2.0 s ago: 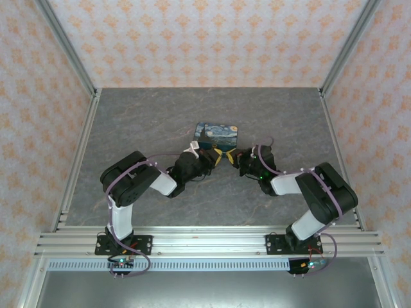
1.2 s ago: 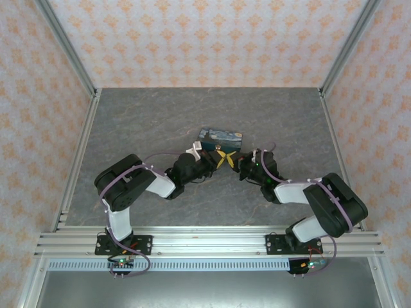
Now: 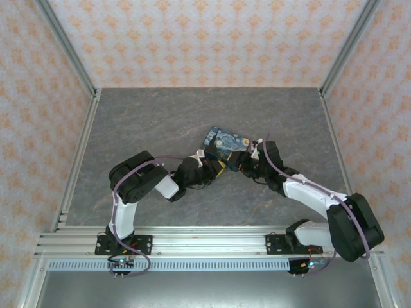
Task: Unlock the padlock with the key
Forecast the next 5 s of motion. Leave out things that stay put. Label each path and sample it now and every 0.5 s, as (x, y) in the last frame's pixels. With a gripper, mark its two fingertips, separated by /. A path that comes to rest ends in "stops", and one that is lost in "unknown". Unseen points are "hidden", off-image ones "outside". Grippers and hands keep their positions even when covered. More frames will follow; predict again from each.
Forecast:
robot's right gripper: (229, 158)/(235, 163) (226, 171)/(231, 170) (227, 168)/(232, 167) (228, 168)/(233, 166) (230, 165)/(234, 163) (230, 161)/(231, 160) (230, 160)/(230, 160) (227, 159)/(233, 159) (227, 165)/(232, 163) (227, 166)/(231, 164) (227, 161)/(230, 159)

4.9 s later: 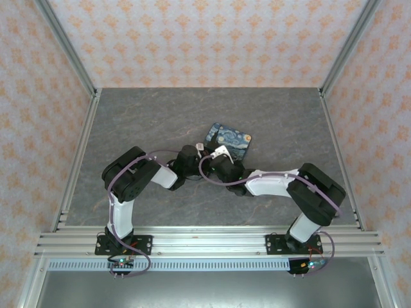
blue Starry Night tin box: (227, 141) (225, 139) (225, 139) (228, 143) (226, 144) (223, 143) (221, 141) (219, 140) stops
robot's left gripper: (223, 162)/(223, 162) (222, 160)/(222, 159) (223, 160)/(223, 159) (224, 165)/(224, 165) (220, 167)/(220, 167) (210, 174)/(218, 168) (196, 165)/(207, 155) (196, 168)/(208, 159) stops
robot's right gripper: (227, 162)/(231, 160) (227, 160)/(227, 160) (227, 156)/(227, 156) (225, 157)/(229, 157) (221, 161)/(228, 163) (227, 161)/(234, 163) (227, 155)/(234, 158) (221, 160)/(228, 162) (218, 159)/(224, 160) (217, 159)/(223, 160) (218, 162)/(225, 162)

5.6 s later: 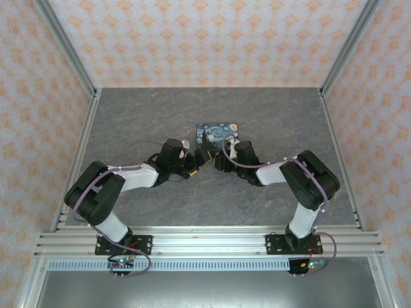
small metal key: hidden hidden (218, 167) (217, 165) (216, 165) (215, 163) (214, 161) stops
robot's left gripper: (199, 168)/(210, 158) (199, 169)/(210, 160) (200, 173)/(208, 167) (206, 168)/(211, 164) (210, 165)/(214, 162) (213, 163)/(215, 161) (215, 162)/(217, 161) (215, 164)/(217, 162) (214, 163)/(215, 161) (211, 160)/(213, 158) (210, 158)/(211, 156)
robot's right gripper: (216, 160)/(222, 160) (217, 160)/(219, 160) (218, 159)/(218, 160) (216, 159)/(217, 159) (215, 158)/(215, 158) (215, 157)/(215, 157) stops

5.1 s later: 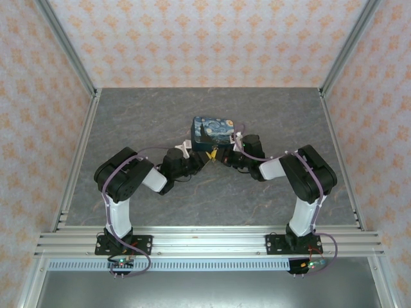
robot's left gripper: (210, 158)/(211, 156) (211, 158)/(212, 157) (213, 159)/(214, 157) (214, 157)/(214, 157) (213, 158)/(213, 158) (214, 169)/(214, 169) (207, 161)/(211, 158) (211, 158)/(214, 155) stops

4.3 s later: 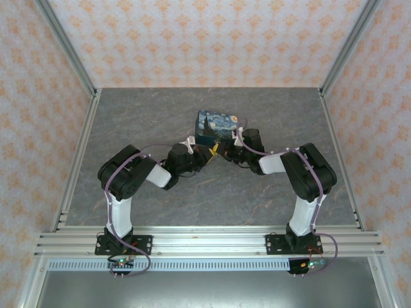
blue Starry Night tin box: (216, 129) (214, 130) (212, 130) (209, 136) (209, 138) (209, 140) (208, 140) (207, 140) (206, 138) (207, 136) (207, 135)
small blue padlock: (216, 147) (215, 148) (214, 149) (213, 155) (214, 157) (214, 158) (214, 158) (214, 158) (214, 155) (217, 151) (219, 147)
small metal key: (213, 155) (213, 156) (213, 158) (213, 163) (214, 165) (215, 167) (215, 166) (214, 166) (213, 163) (214, 158) (215, 154)
robot's left gripper: (214, 153)/(214, 153) (213, 155)/(213, 155) (212, 156)/(212, 156) (203, 147)/(208, 146) (193, 146)/(205, 142) (185, 142)/(199, 138) (182, 143)/(197, 141) (178, 145)/(194, 144) (178, 143)/(193, 142) (180, 142)/(194, 142) (183, 141)/(196, 140)
robot's right gripper: (214, 150)/(215, 150) (213, 151)/(214, 152) (213, 152)/(213, 153) (212, 158)/(213, 158) (223, 166)/(228, 167) (222, 164)/(227, 167) (213, 160)/(218, 162) (213, 160)/(213, 160) (214, 159)/(214, 159) (217, 154)/(217, 154) (218, 148)/(218, 148)

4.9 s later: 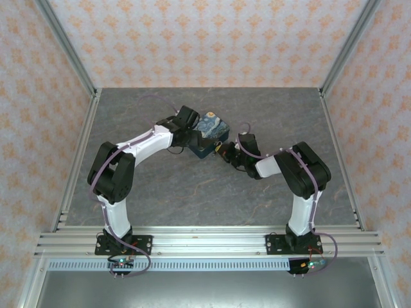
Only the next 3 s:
small blue padlock: (218, 148) (228, 141) (235, 154) stops
small metal key: (214, 155) (223, 147) (231, 159) stops
robot's left gripper: (182, 141)/(196, 141) (184, 140)/(197, 140) (180, 142)/(197, 141) (150, 120)/(174, 117) (110, 150)/(134, 144) (117, 148)/(140, 144) (121, 146)/(143, 143)
robot's right gripper: (218, 150)/(218, 150) (227, 143)/(227, 143) (232, 153)/(236, 158) (258, 136)/(273, 149) (285, 140)/(307, 149) (282, 144)/(303, 150) (281, 141)/(302, 147)

